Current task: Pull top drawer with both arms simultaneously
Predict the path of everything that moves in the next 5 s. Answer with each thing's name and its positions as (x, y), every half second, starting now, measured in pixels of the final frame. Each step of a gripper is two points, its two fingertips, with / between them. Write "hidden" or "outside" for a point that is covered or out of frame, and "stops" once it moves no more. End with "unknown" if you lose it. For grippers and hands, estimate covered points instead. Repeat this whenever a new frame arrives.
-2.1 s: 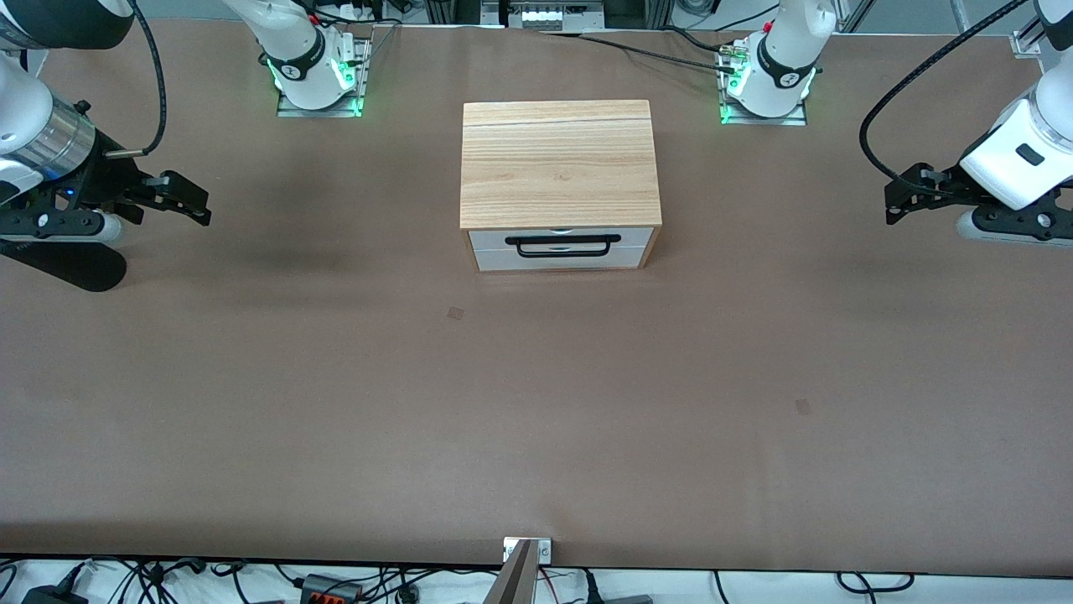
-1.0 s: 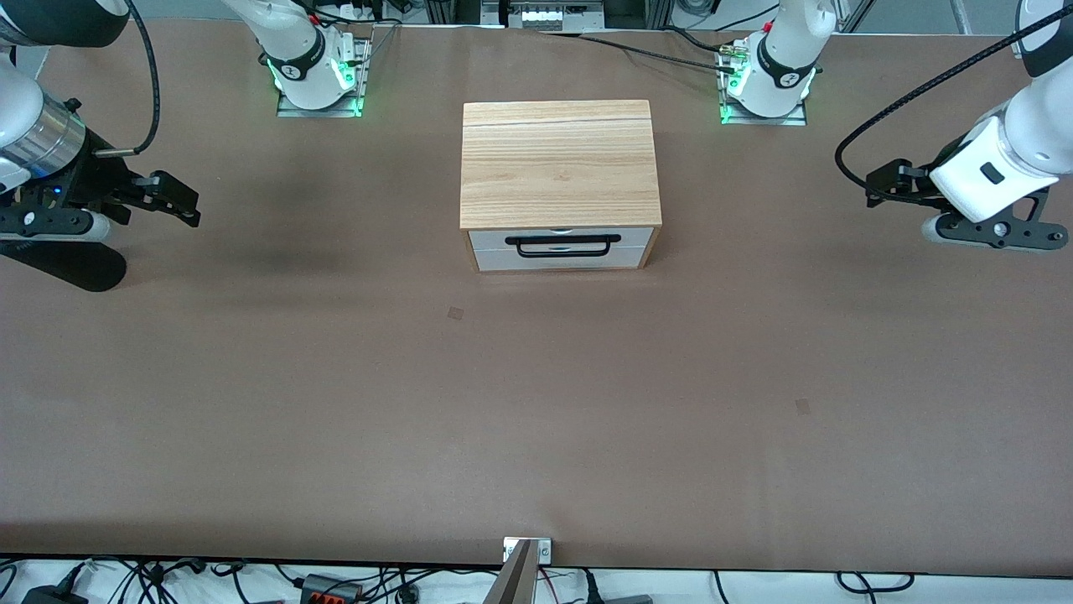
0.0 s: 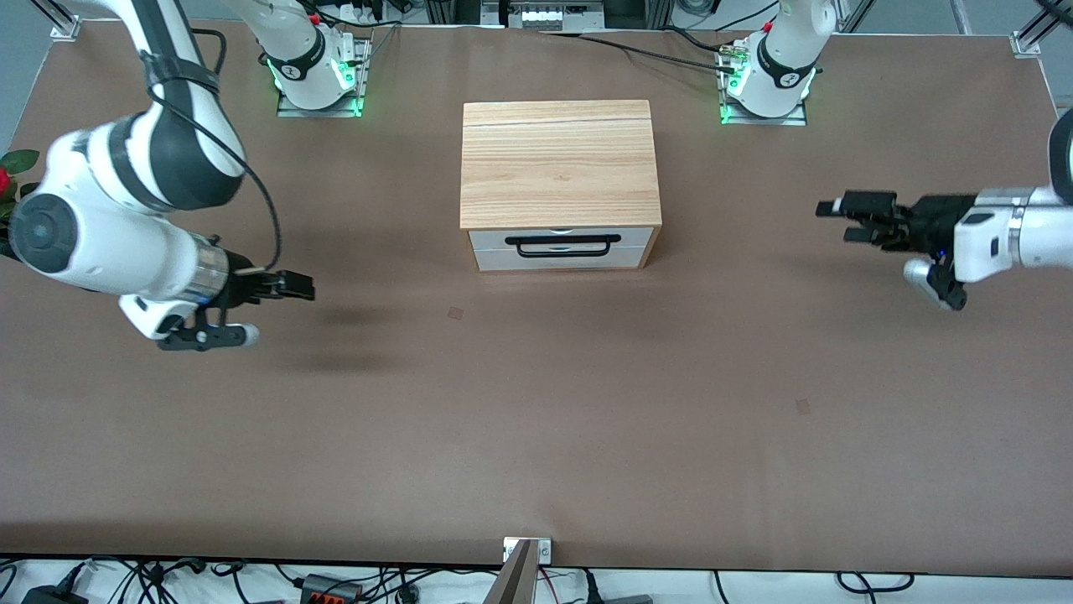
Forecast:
robot's left gripper: (817, 211)/(842, 235) (752, 261)/(757, 280) (663, 262)/(664, 286) (610, 248)/(609, 268) (603, 252)/(602, 263) (598, 251)/(598, 257) stops
robot's right gripper: (262, 299)/(312, 296) (366, 313)/(399, 306) (436, 293)/(454, 276) (490, 269)/(508, 252) (490, 249)/(501, 232) (505, 278)/(513, 262) (522, 269)/(528, 256) (530, 263)/(534, 254) (534, 253)/(536, 246) stops

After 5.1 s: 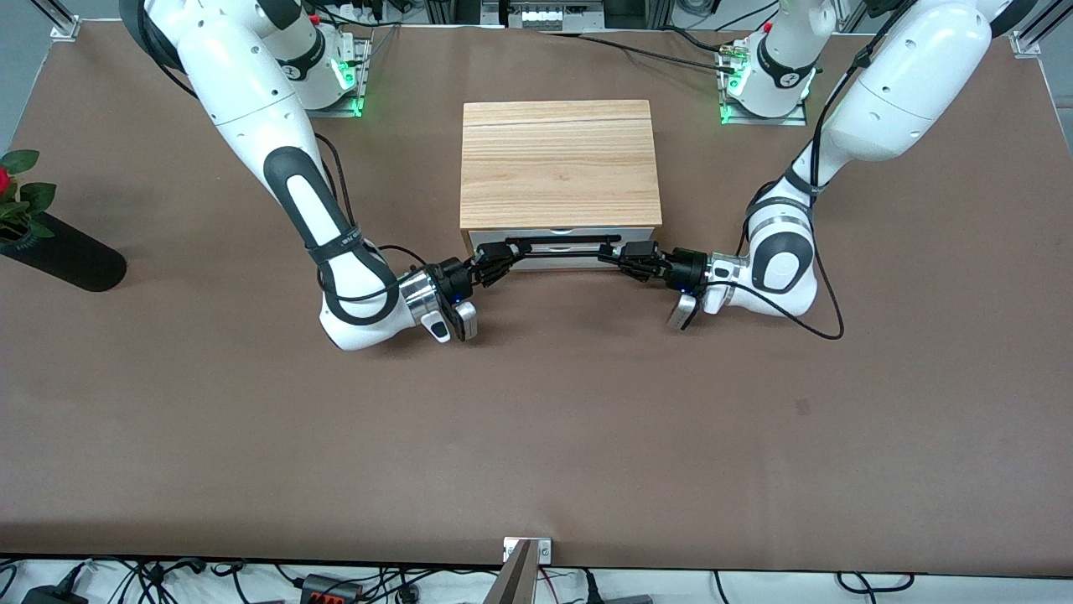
wooden drawer cabinet: (560, 185) (560, 185) (558, 191) (555, 201) (555, 201) (556, 206) stops
white drawer with black handle: (560, 190) (560, 198) (559, 212) (557, 227) (557, 230) (559, 236) (562, 243) stops
robot's left gripper: (599, 252)/(598, 255) (599, 255)/(598, 259) (600, 277)/(600, 281) (601, 293)/(601, 296) (602, 296)/(601, 299) (606, 301)/(606, 303) (610, 311)/(609, 313) (620, 311)/(620, 314) (640, 312)/(639, 320) (670, 309)/(687, 320) (719, 312)/(762, 323)
robot's right gripper: (529, 248)/(530, 244) (529, 252)/(530, 248) (529, 278)/(530, 273) (530, 296)/(531, 292) (530, 299)/(531, 294) (534, 306)/(535, 301) (537, 318)/(538, 313) (519, 344)/(521, 336) (504, 357)/(507, 347) (445, 387)/(454, 384) (362, 404)/(379, 413)

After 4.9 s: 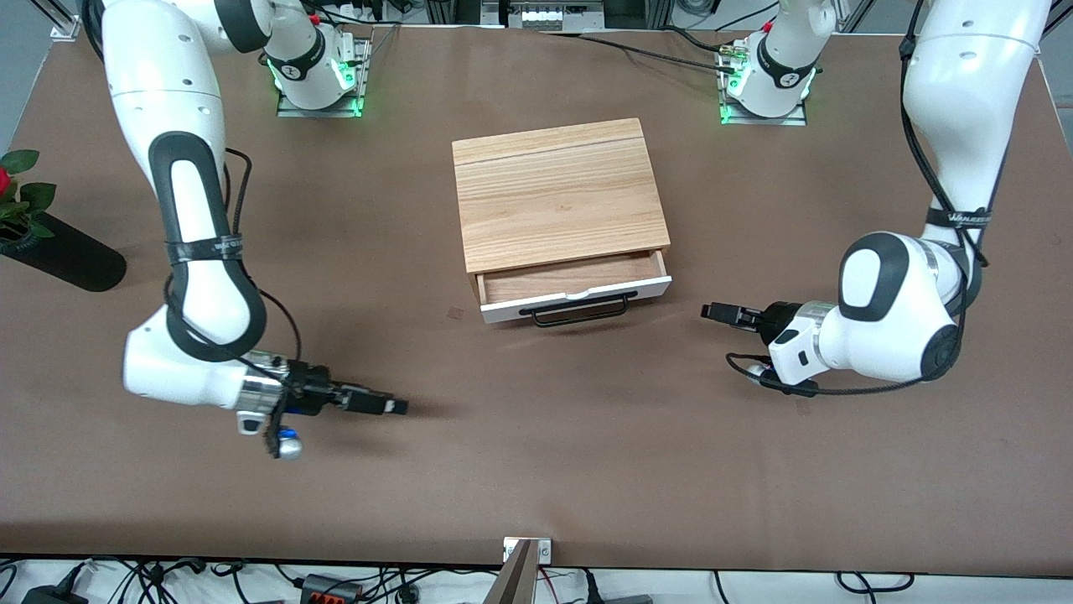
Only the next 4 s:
robot's left gripper: (703, 311)/(739, 322) (774, 300)/(830, 309) (861, 256)/(931, 259) (892, 231)/(962, 232) (883, 222)/(951, 224) (881, 221)/(949, 223) (877, 220)/(944, 223) (876, 214)/(943, 217) unknown
robot's right gripper: (393, 400)/(407, 406) (269, 394)/(298, 413) (158, 368)/(194, 390) (99, 322)/(146, 342) (129, 251)/(180, 266) (108, 229)/(162, 245) (122, 204)/(176, 224) (123, 207)/(176, 228) unknown

